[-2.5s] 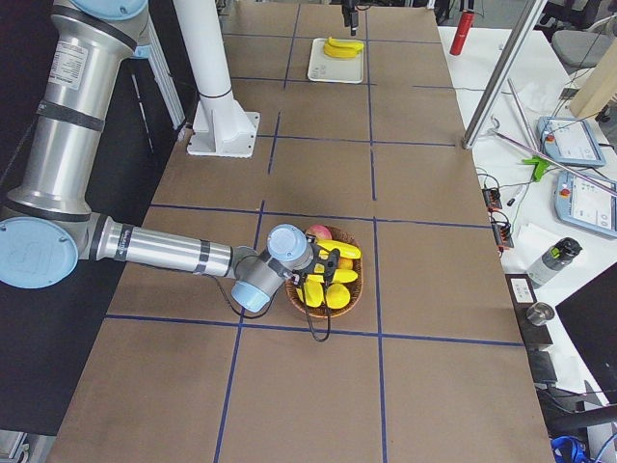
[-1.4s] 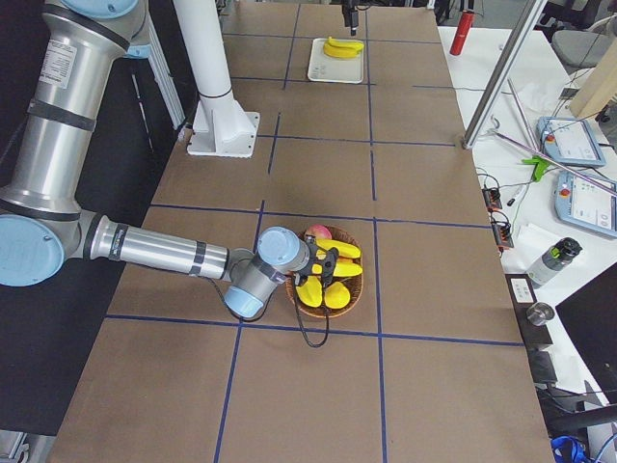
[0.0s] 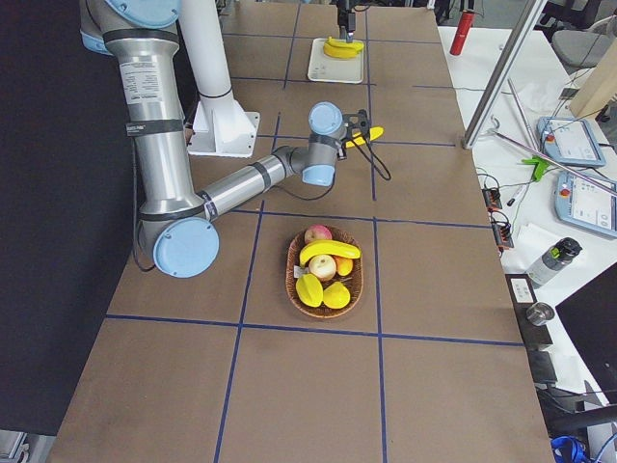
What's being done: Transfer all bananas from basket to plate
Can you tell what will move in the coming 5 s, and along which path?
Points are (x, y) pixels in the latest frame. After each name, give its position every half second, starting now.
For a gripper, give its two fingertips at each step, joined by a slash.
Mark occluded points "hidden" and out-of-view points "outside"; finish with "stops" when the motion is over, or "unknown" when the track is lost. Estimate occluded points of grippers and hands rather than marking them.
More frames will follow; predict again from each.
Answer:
yellow banana: (362, 138) (354, 119) (346, 100) (341, 90) (340, 89) (339, 89) (341, 88) (347, 80) (358, 67) (354, 61) (349, 56)
robot's left gripper: (344, 39)/(350, 44) (342, 51)/(350, 53) (343, 64)/(353, 64) (342, 77)/(352, 77) (343, 87)/(353, 88) (339, 93)/(347, 94) (341, 95)/(345, 96) (350, 91)/(353, 91) (361, 78)/(364, 80) (362, 60)/(363, 63) (349, 54)/(351, 58)
robot's right gripper: (341, 136)/(343, 147) (330, 102)/(332, 111) (324, 92)/(325, 101) (322, 91)/(323, 100) (321, 90)/(322, 99) (321, 90)/(322, 99) (319, 85)/(321, 99) (316, 78)/(320, 101) (314, 76)/(318, 100) (313, 76)/(317, 100) (312, 84)/(316, 108)

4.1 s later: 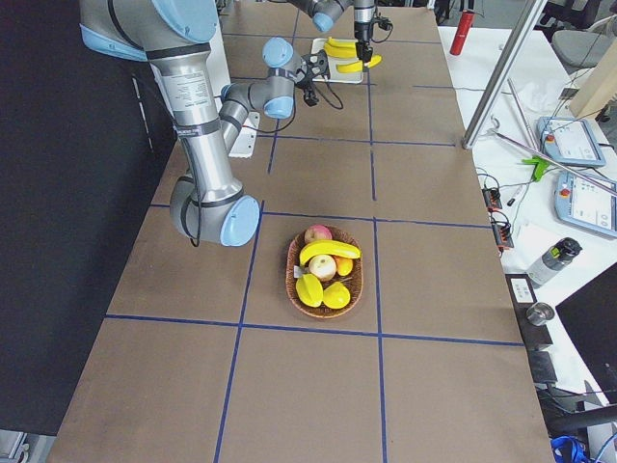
yellow banana: (359, 66) (353, 60) (348, 55) (344, 53) (343, 59) stops
robot's left gripper: (362, 76)/(365, 77) (360, 59)/(362, 62) (349, 54)/(350, 57) (349, 52)/(351, 57) (349, 46)/(354, 57) (346, 40)/(350, 49) (340, 43)/(345, 51) stops
robot's right gripper: (313, 76)/(317, 100) (313, 76)/(317, 100) (312, 87)/(315, 111) (315, 114)/(317, 137) (318, 138)/(319, 161) (314, 177)/(316, 199) (318, 204)/(319, 226) (326, 216)/(324, 236) (336, 226)/(334, 244) (336, 233)/(333, 251) (334, 237)/(332, 255)

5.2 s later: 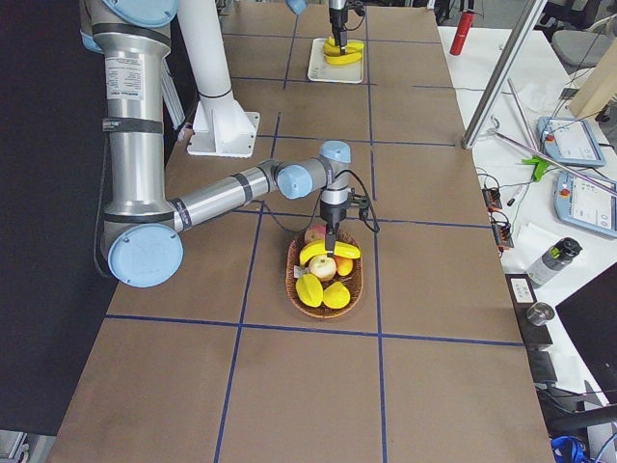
yellow banana: (330, 250) (329, 248) (326, 235) (323, 198) (322, 160) (325, 121) (325, 95) (319, 89) (313, 84) (308, 80) (308, 80)
robot's left gripper: (339, 47)/(344, 55) (339, 47)/(344, 55) (339, 47)/(344, 55) (339, 47)/(344, 55) (340, 51)/(346, 57) (338, 57)/(347, 60) (337, 57)/(348, 53) (330, 66)/(341, 62) (315, 73)/(324, 69) (311, 79)/(320, 76) (308, 83)/(315, 80)
robot's right gripper: (334, 239)/(331, 256) (332, 246)/(331, 255) (330, 236)/(329, 245) (322, 204)/(323, 214) (326, 138)/(328, 149) (328, 100)/(330, 113) (314, 84)/(315, 97) (302, 76)/(305, 88) stops

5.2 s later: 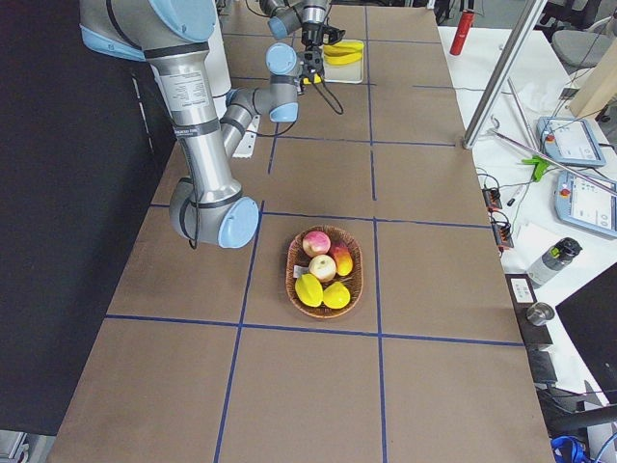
yellow banana: (308, 80) (319, 79) (329, 78) (335, 74) (337, 66) (339, 59) (337, 65) stops
robot's left gripper: (308, 84)/(313, 82) (309, 83)/(312, 82) (326, 80)/(331, 78) (349, 70)/(353, 71) (351, 55)/(354, 58) (344, 56)/(347, 60) (343, 62)/(347, 66) (346, 57)/(353, 67) (350, 50)/(357, 59) (366, 20)/(367, 31) outside
robot's right gripper: (300, 72)/(302, 84) (299, 67)/(303, 86) (293, 61)/(299, 87) (289, 73)/(294, 99) (307, 92)/(310, 119) (314, 100)/(316, 127) (314, 100)/(316, 127) (316, 102)/(318, 128) (330, 128)/(332, 153) (345, 179)/(355, 202) (354, 237)/(365, 268)

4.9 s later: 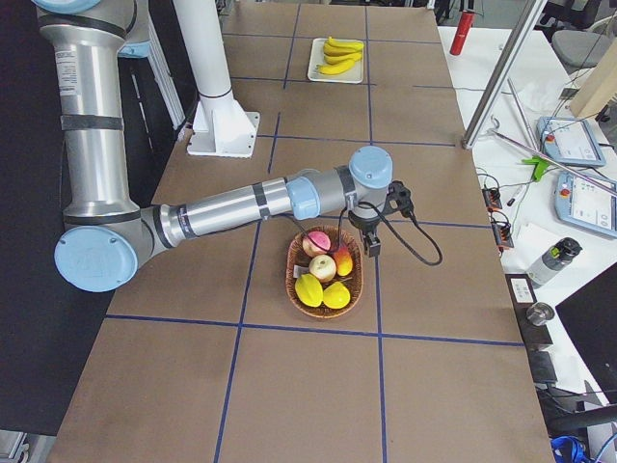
robot's left gripper: outside/(368, 3) outside outside stops
robot's right gripper: (356, 228)/(367, 257) (347, 260)/(355, 292) (347, 269)/(354, 301) (344, 271)/(350, 304) (340, 274)/(346, 307) (338, 279)/(341, 313) (322, 297)/(320, 332) stops

